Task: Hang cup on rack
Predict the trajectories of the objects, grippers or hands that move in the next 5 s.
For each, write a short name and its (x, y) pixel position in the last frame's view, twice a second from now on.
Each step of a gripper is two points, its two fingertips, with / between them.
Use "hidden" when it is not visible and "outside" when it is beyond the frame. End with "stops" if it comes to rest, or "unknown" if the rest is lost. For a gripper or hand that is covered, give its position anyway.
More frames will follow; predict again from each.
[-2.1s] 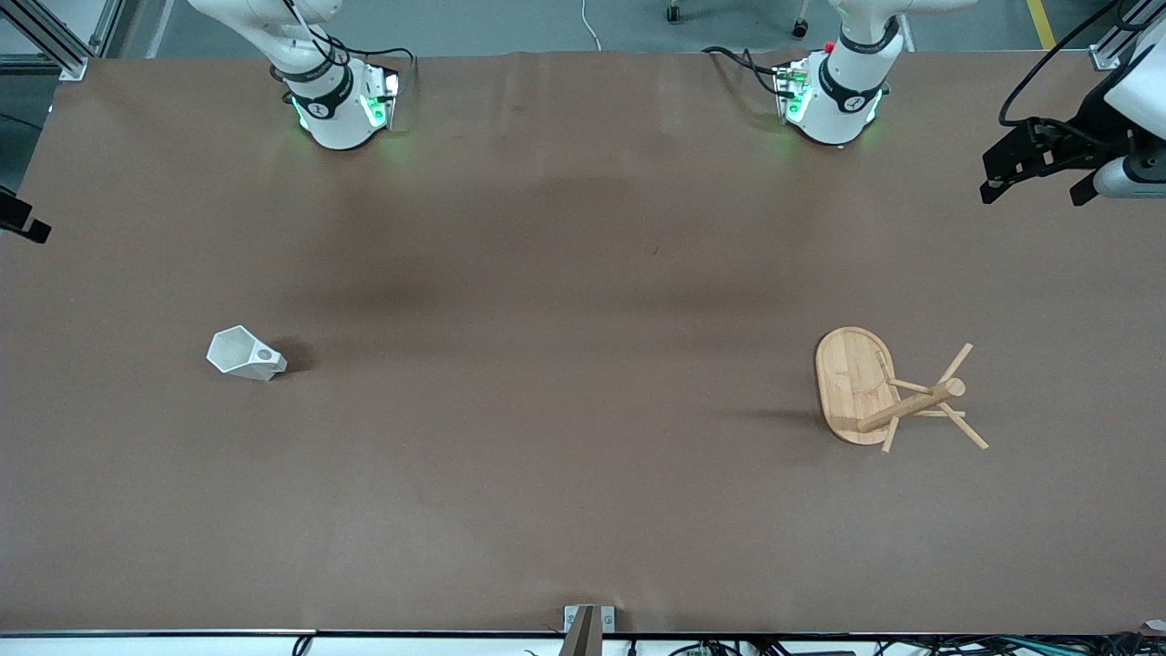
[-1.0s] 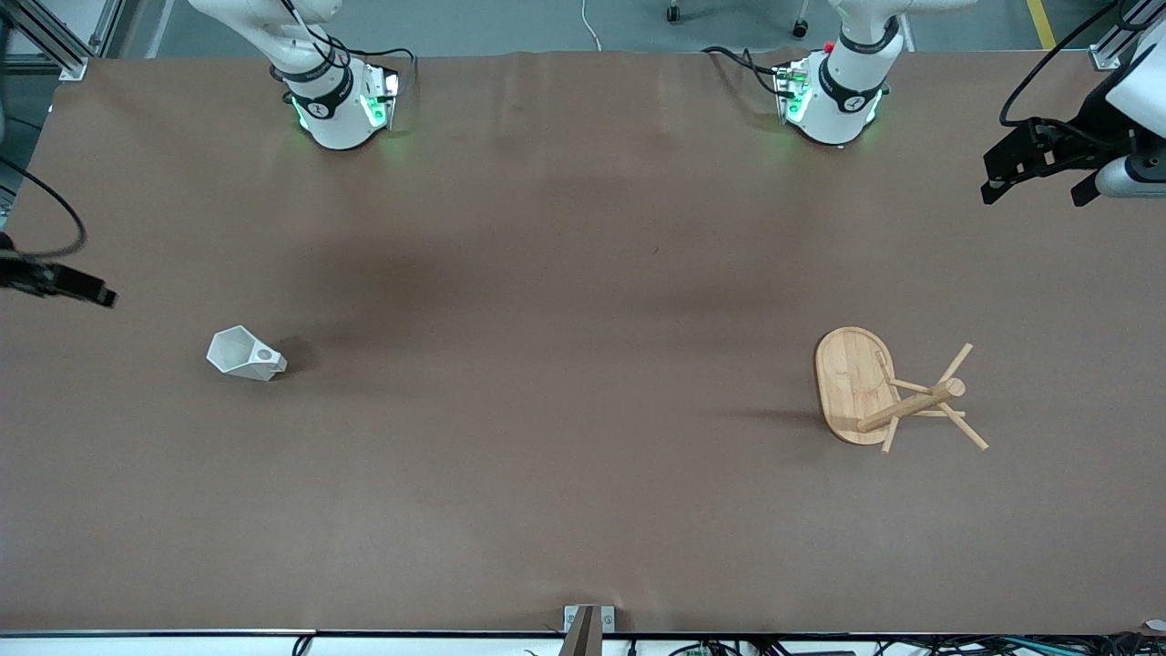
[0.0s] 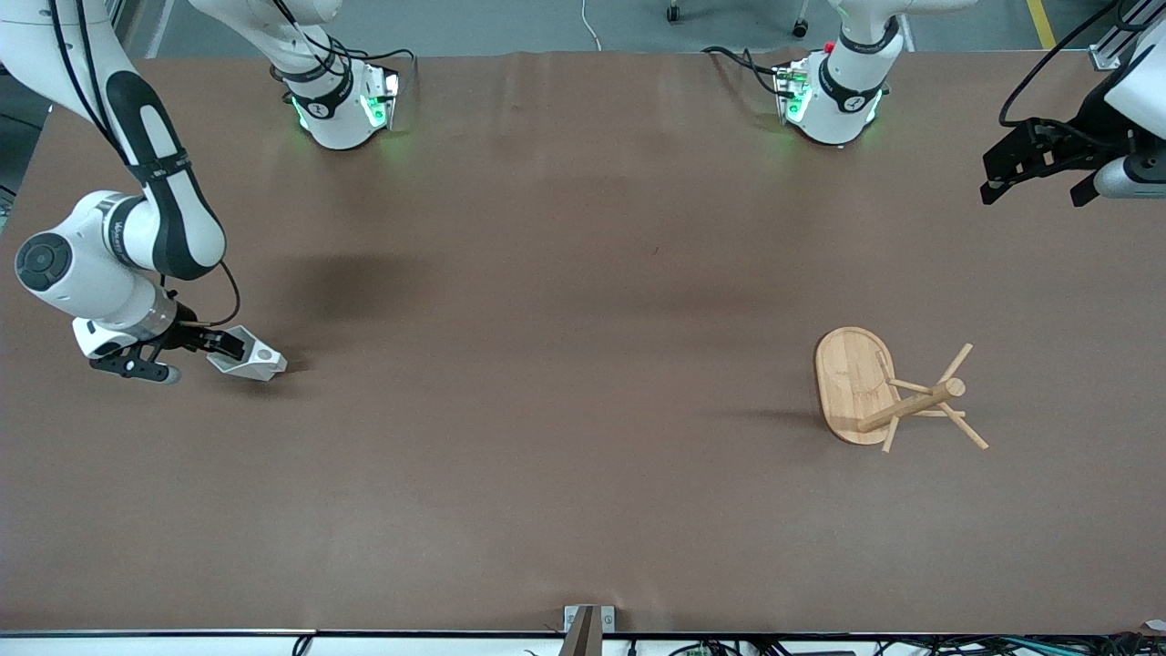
white faceted cup: (246, 354) (246, 354) (260, 354) (310, 350) (447, 324) (537, 283) (600, 240) (617, 228) (618, 226) (619, 219) (620, 208)
robot's left gripper: (987, 198)/(1070, 200) (991, 200)/(1073, 201) (987, 200)/(1069, 201) (965, 205)/(1046, 210) (987, 209)/(1069, 208) (975, 196)/(1056, 225) (842, 179)/(891, 234) (715, 159)/(739, 222) (655, 152)/(677, 215) (647, 168)/(668, 228) (638, 174)/(660, 234)
robot's right gripper: (193, 345)/(234, 353) (212, 349)/(228, 353) (222, 350)/(224, 350) (282, 355)/(284, 355) (437, 331)/(438, 331) (532, 282)/(533, 281) (592, 244)/(592, 243) (603, 236)/(604, 236) (604, 235)/(604, 235) (604, 225)/(604, 225) (605, 213)/(605, 212)

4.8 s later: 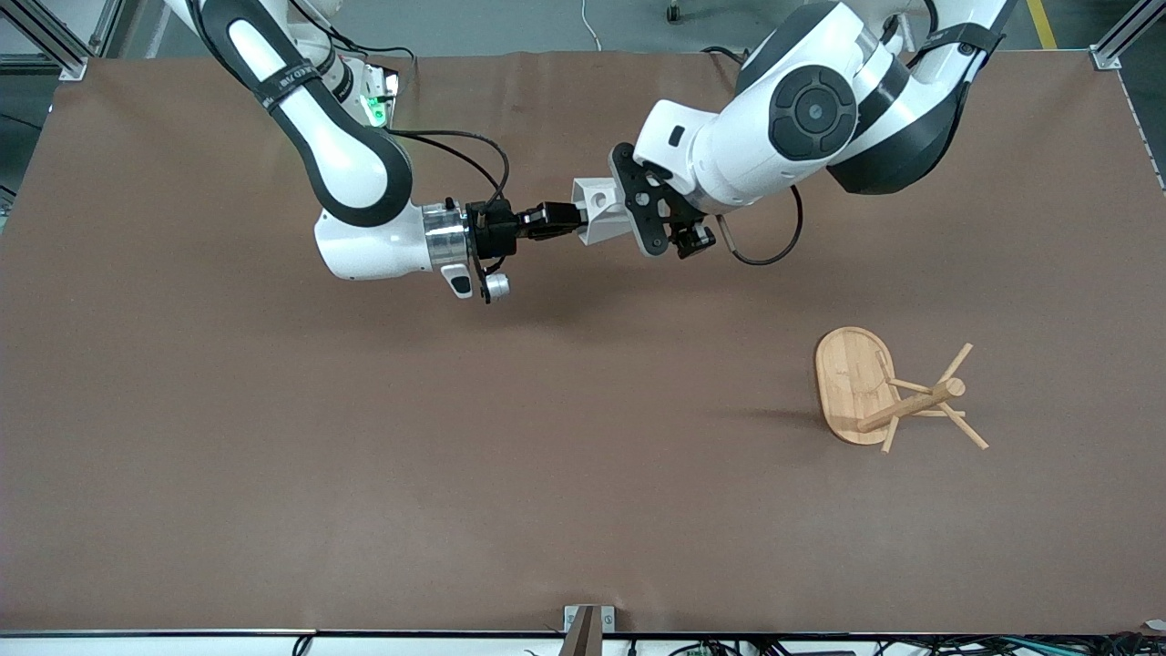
white faceted cup: (618, 210) (625, 204) (632, 205) (658, 215) (719, 258) (776, 303) (827, 353) (836, 369) (852, 373) (863, 376) (870, 380)
robot's left gripper: (646, 176)/(668, 236) (626, 169)/(647, 227) (631, 168)/(648, 218) (653, 172)/(674, 220) (705, 212)/(736, 251) (776, 267)/(813, 296) (813, 320)/(856, 340) (816, 339)/(860, 352) (831, 346)/(874, 355) (840, 349)/(883, 357) (847, 355)/(889, 362)
robot's right gripper: (604, 215)/(604, 214) (612, 207)/(612, 206) (615, 205)/(616, 204) (610, 209)/(616, 203) (510, 298)/(522, 293) (370, 342)/(401, 337) (247, 336)/(297, 340) (90, 266)/(157, 277) outside/(62, 223) (16, 219)/(90, 233) outside/(77, 227)

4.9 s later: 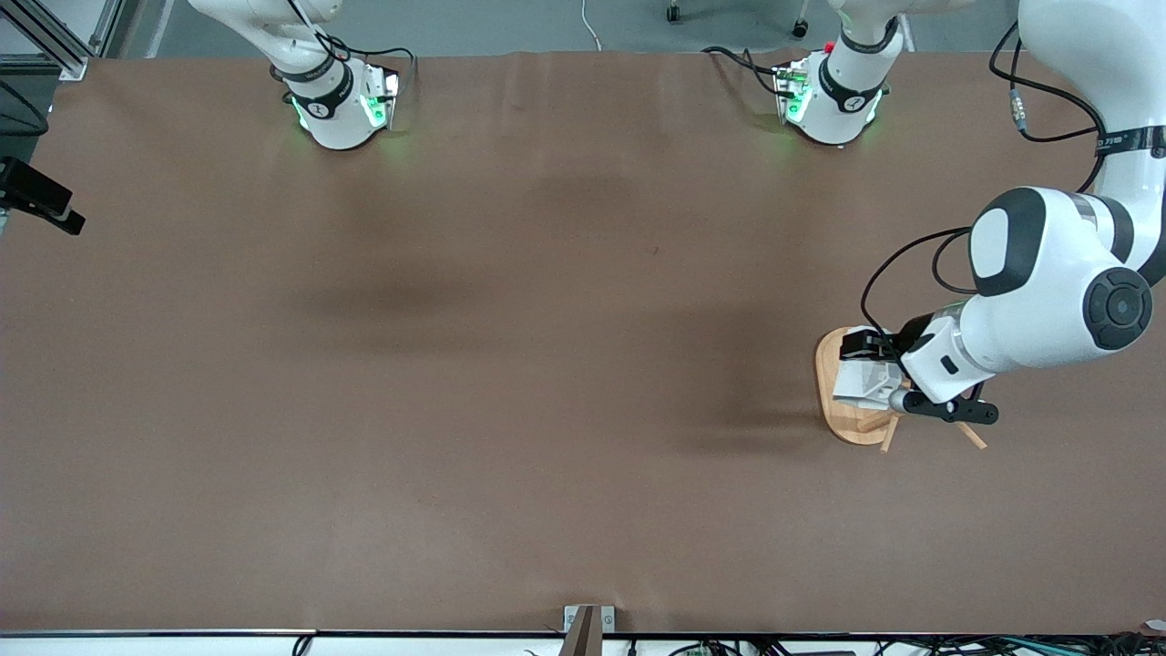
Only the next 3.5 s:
white faceted cup: (869, 379) (875, 385) (893, 411) stops
robot's left gripper: (845, 354)/(888, 361) (852, 361)/(895, 367) (853, 362)/(906, 367) (881, 342)/(937, 346) (961, 298)/(1027, 302) (992, 219)/(1065, 224) (971, 209)/(1051, 212) (968, 215)/(1047, 217)
robot's right gripper: outside/(78, 227) outside/(71, 222) outside/(63, 214) outside/(48, 223) outside/(40, 229) outside/(41, 238) outside/(13, 232) outside/(25, 224)

